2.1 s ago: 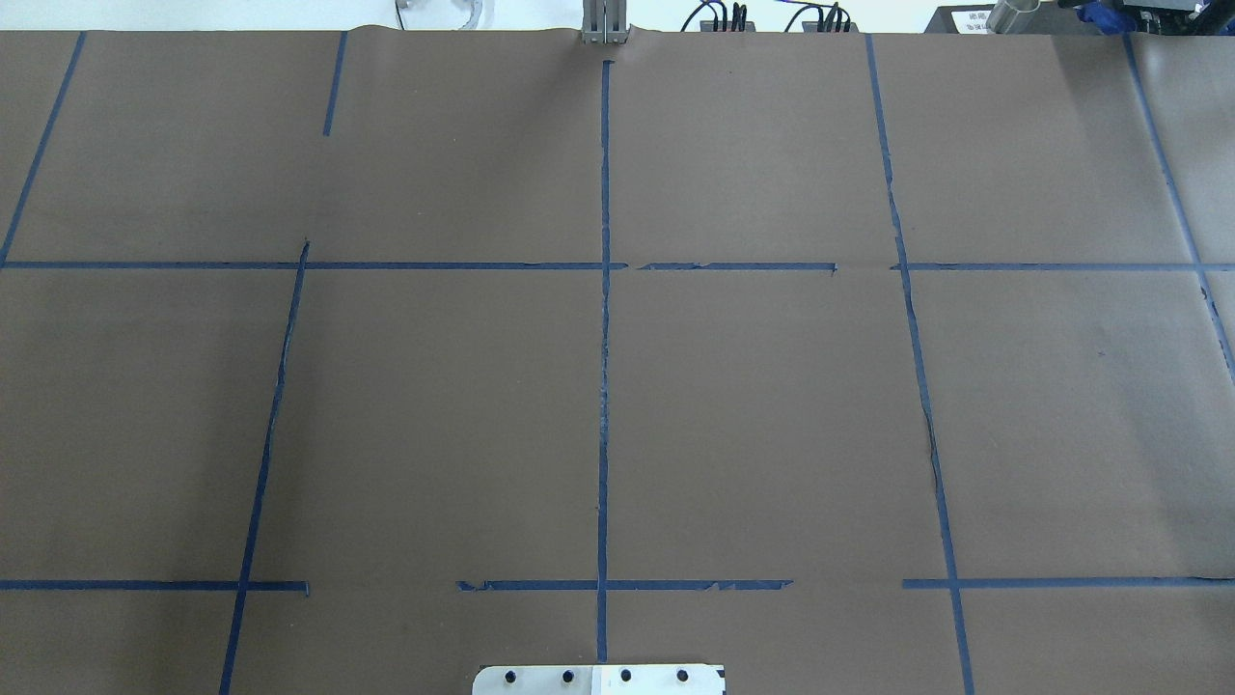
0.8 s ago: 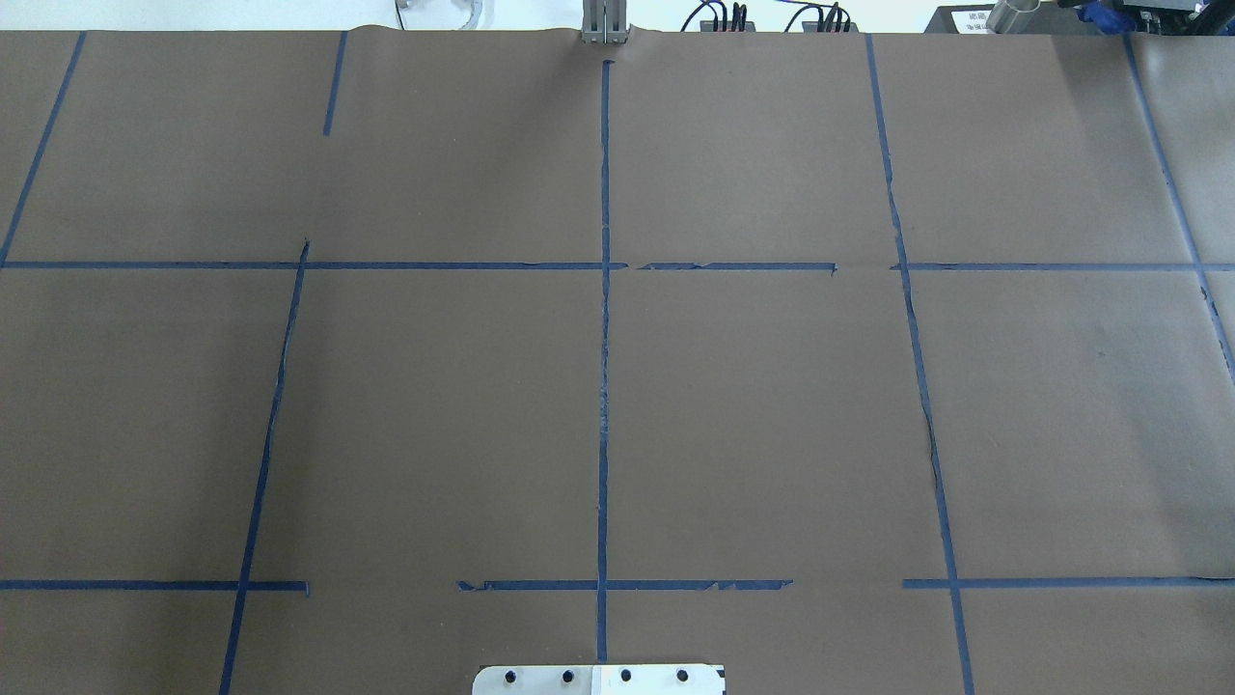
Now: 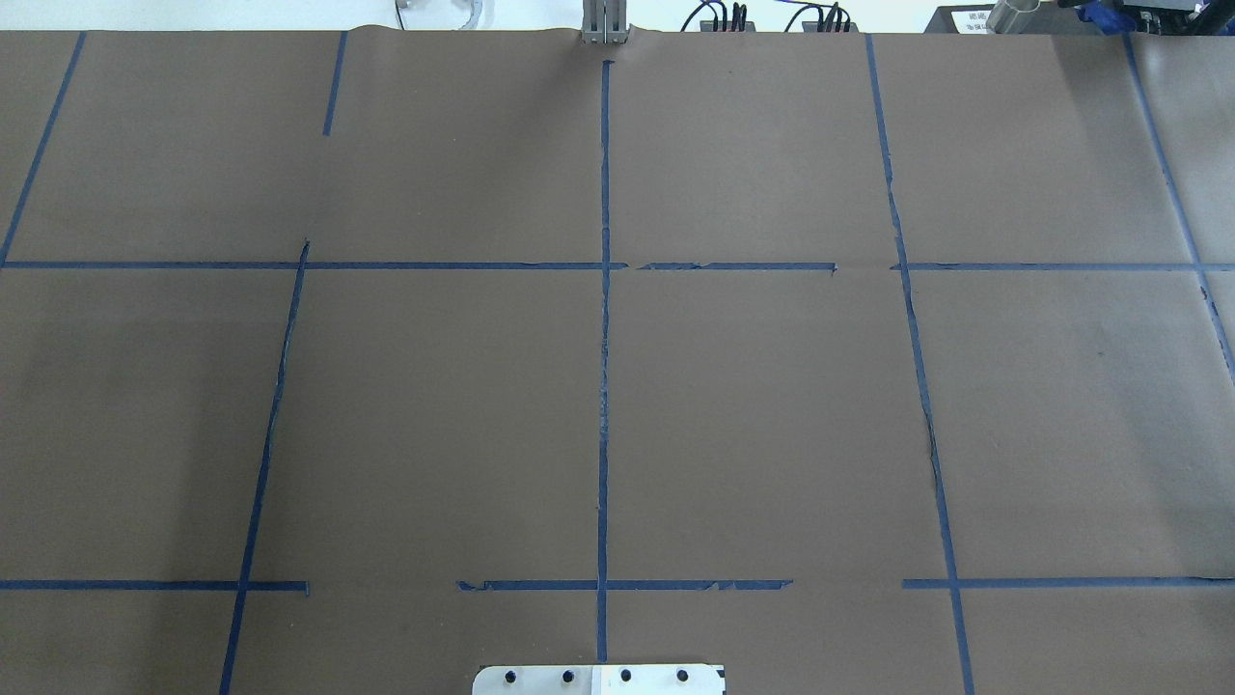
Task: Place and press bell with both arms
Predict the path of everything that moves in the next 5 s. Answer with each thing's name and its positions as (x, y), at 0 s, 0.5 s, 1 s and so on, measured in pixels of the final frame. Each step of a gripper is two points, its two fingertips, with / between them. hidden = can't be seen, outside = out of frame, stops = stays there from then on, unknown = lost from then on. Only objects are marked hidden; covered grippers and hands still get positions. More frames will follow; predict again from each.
light blue bell: hidden hidden hidden hidden hidden hidden hidden hidden (0, 527) (215, 430) (408, 371)
robot's left gripper: outside outside outside outside outside outside outside outside outside (202, 417)/(240, 422) (385, 367)/(432, 370)

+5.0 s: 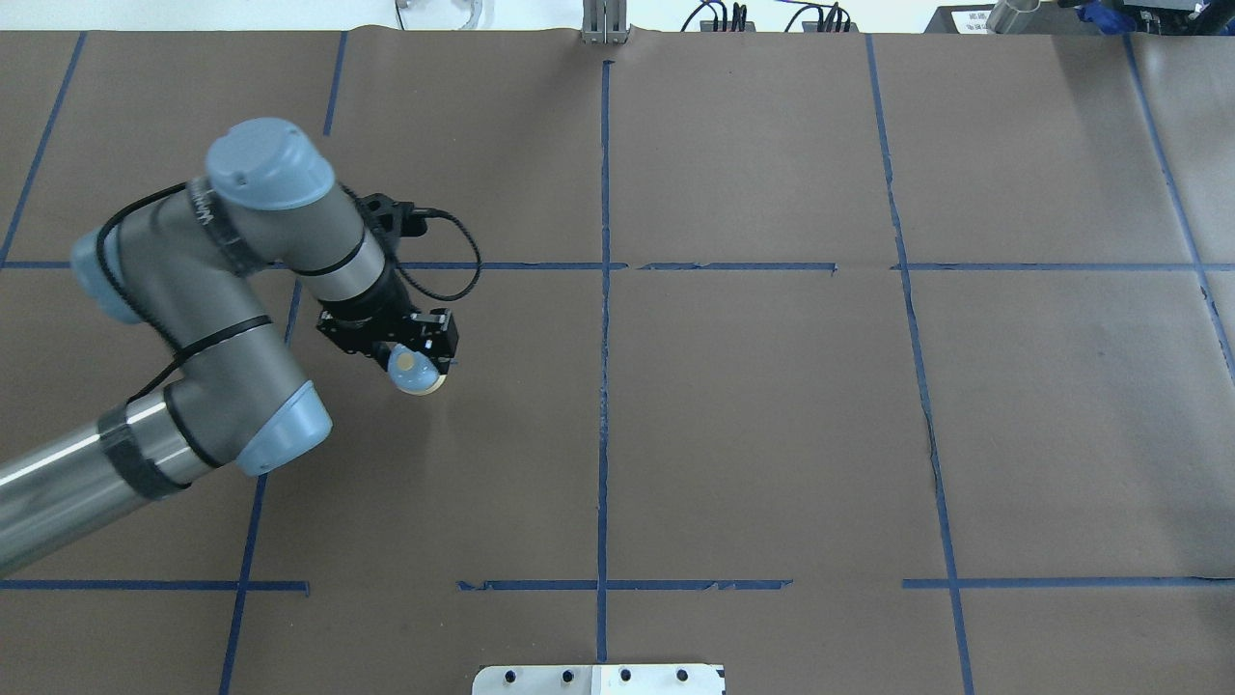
light blue bell: (417, 369) (536, 312) (578, 299) (605, 299) stops
robot's left gripper: (392, 365)/(439, 367) (518, 308)/(566, 307) (569, 299)/(615, 296) (584, 293)/(631, 290) (574, 288)/(638, 285) (578, 249)/(647, 242) (516, 196)/(589, 182) (349, 188)/(421, 166) (249, 209)/(321, 193) stops
robot's right gripper: outside outside outside outside outside (1233, 293)/outside (1012, 235)/(1088, 239) (777, 273)/(858, 283) (634, 271)/(685, 292) (608, 268)/(609, 269) (614, 273)/(614, 273)

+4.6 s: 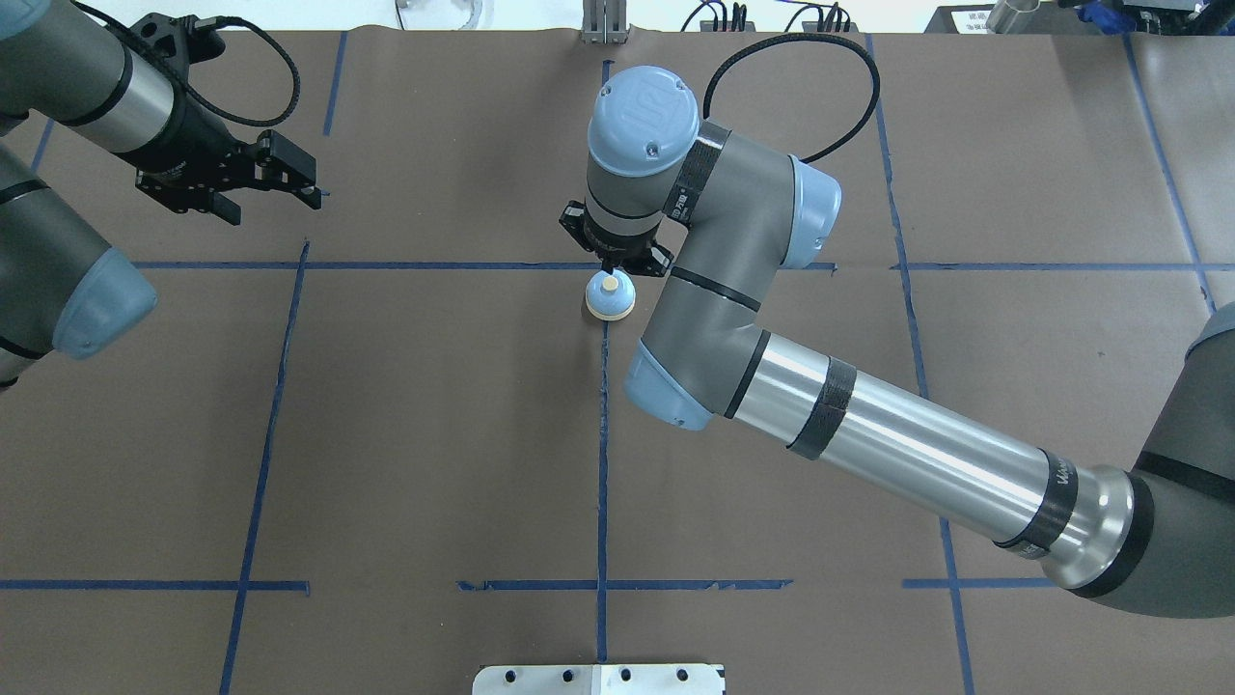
robot's left gripper: (244, 216)/(316, 202) (244, 216)/(316, 201) (244, 215)/(317, 200) (244, 215)/(317, 200) (244, 215)/(317, 200) (242, 217)/(315, 202) (235, 222)/(308, 207) (165, 236)/(239, 229) outside outside outside
robot's right gripper: (609, 269)/(609, 269) (615, 274)/(615, 274) (614, 283)/(614, 283) (609, 288)/(609, 288) (611, 291)/(611, 291) (609, 291)/(609, 291) (640, 253)/(640, 253) (867, 218)/(867, 218) (1122, 191)/(1176, 210) outside outside

